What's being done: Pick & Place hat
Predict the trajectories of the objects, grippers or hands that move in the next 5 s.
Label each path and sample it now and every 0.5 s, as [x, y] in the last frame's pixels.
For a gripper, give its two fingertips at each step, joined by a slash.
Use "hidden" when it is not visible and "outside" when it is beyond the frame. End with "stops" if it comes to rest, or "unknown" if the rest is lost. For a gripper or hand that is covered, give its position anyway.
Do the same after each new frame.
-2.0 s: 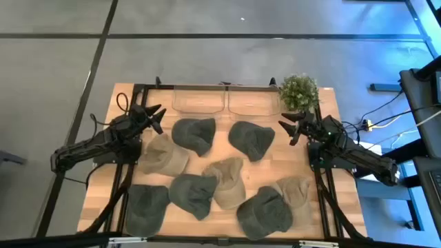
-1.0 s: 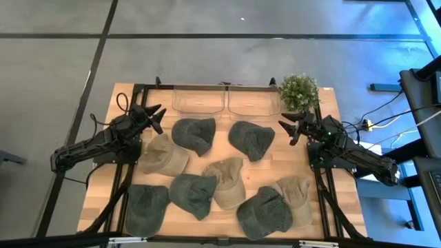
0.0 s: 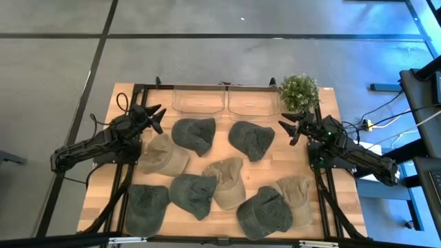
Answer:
robot's right gripper: [278, 121]/[281, 114] [278, 121]/[281, 115] [279, 119]/[281, 115] [285, 112]/[285, 108] [289, 106]/[287, 100] [260, 154]/[265, 152] [257, 161]/[265, 163] [251, 159]/[258, 162] [252, 152]/[259, 156] [254, 151]/[256, 152] [251, 150]/[251, 150]

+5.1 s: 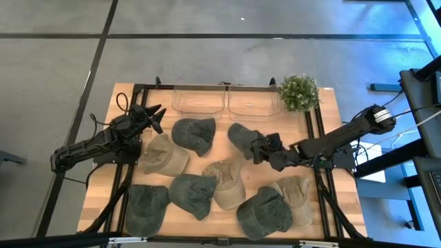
dark green cap: [248, 140] [260, 110] [266, 83] [267, 85] [265, 86] [263, 95] [263, 96] stops
robot's right gripper: [251, 148]/[251, 148] [266, 115]/[267, 114] [277, 91]/[277, 90] [282, 82]/[283, 81] [279, 89]/[279, 88] [272, 103]/[274, 102] [270, 105]/[276, 101] [259, 92]/[266, 87] [240, 106]/[246, 101] [243, 101]/[246, 93] [255, 100]/[256, 92]

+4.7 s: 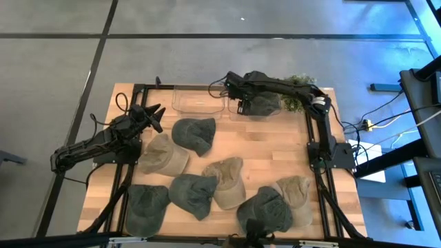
robot's left gripper: [161, 105]/[166, 108] [161, 105]/[166, 108] [161, 105]/[166, 108] [161, 105]/[166, 108] [161, 105]/[166, 108] [161, 105]/[166, 108] [164, 107]/[168, 111] [167, 111]/[171, 117] [169, 112]/[171, 119] [157, 126]/[163, 133] [153, 139]/[157, 149]
robot's right gripper: [245, 104]/[247, 96] [260, 97]/[261, 88] [265, 96]/[266, 88] [258, 84]/[262, 75] [239, 101]/[244, 93] [230, 139]/[231, 129] [229, 143]/[233, 135] [241, 159]/[244, 151] [242, 160]/[246, 152] [242, 155]/[244, 146] [244, 157]/[245, 147]

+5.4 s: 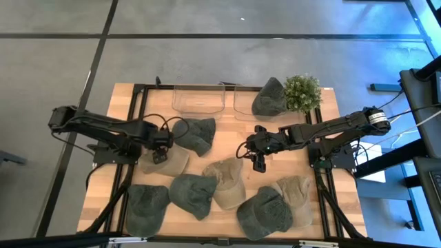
tan cap: [164, 156] [165, 155] [166, 154] [175, 148] [191, 140] [199, 144] [204, 153] [213, 157] [216, 161] stops
robot's left gripper: [158, 142]/[162, 151] [158, 146]/[162, 152] [163, 149]/[163, 149] [172, 133]/[172, 133] [188, 134]/[188, 134] [196, 135]/[196, 135] [201, 144]/[201, 144] [212, 153]/[212, 153] stops
robot's right gripper: [244, 157]/[245, 147] [244, 156]/[245, 147] [245, 156]/[246, 147] [241, 146]/[244, 137] [234, 133]/[235, 125] [225, 139]/[228, 132] [222, 132]/[225, 127] [218, 140]/[222, 139] [214, 143]/[218, 144] [218, 146]/[220, 146] [217, 145]/[217, 145]

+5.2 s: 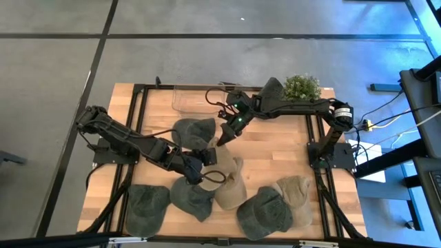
tan cap: [217, 163] [219, 137] [215, 91] [218, 89] [216, 91] stops
robot's left gripper: [215, 157]/[213, 157] [197, 140]/[195, 146] [177, 126]/[178, 133] [178, 128]/[180, 134] [181, 130]/[183, 136] [181, 130]/[183, 136] [181, 130]/[183, 136] [181, 132]/[183, 138] [184, 136]/[187, 141] [204, 144]/[205, 153] [207, 147]/[209, 158]
robot's right gripper: [217, 145]/[218, 145] [217, 117]/[217, 117] [221, 77]/[221, 77] [220, 78]/[220, 78] [220, 84]/[220, 84] [220, 88]/[222, 87] [222, 84]/[227, 80] [226, 99]/[230, 92] [222, 128]/[224, 119] [231, 133]/[234, 125] [234, 136]/[237, 127]

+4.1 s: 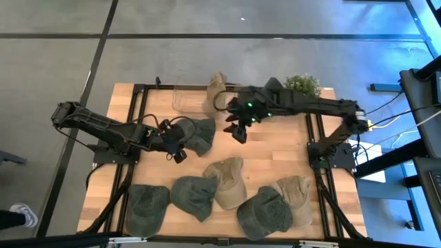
dark green cap: [194, 136] [194, 136] [194, 136] [194, 135] [192, 134] [195, 134] [206, 132] [215, 124] [221, 120] [222, 116] [220, 122]
robot's left gripper: [186, 137]/[189, 142] [207, 145]/[208, 155] [208, 147]/[210, 157] [206, 146]/[207, 155] [203, 145]/[204, 147] [205, 140]/[205, 140] [210, 119]/[210, 119] [214, 114]/[214, 114] [218, 114]/[218, 114] [220, 123]/[220, 123] [222, 123]/[222, 123]
robot's right gripper: [224, 131]/[226, 122] [233, 134]/[235, 126] [234, 136]/[237, 128] [235, 136]/[237, 128] [235, 136]/[237, 128] [234, 136]/[238, 129] [230, 135]/[234, 133] [222, 122]/[226, 124] [219, 114]/[222, 119] [220, 106]/[223, 112] [220, 112]/[223, 116]

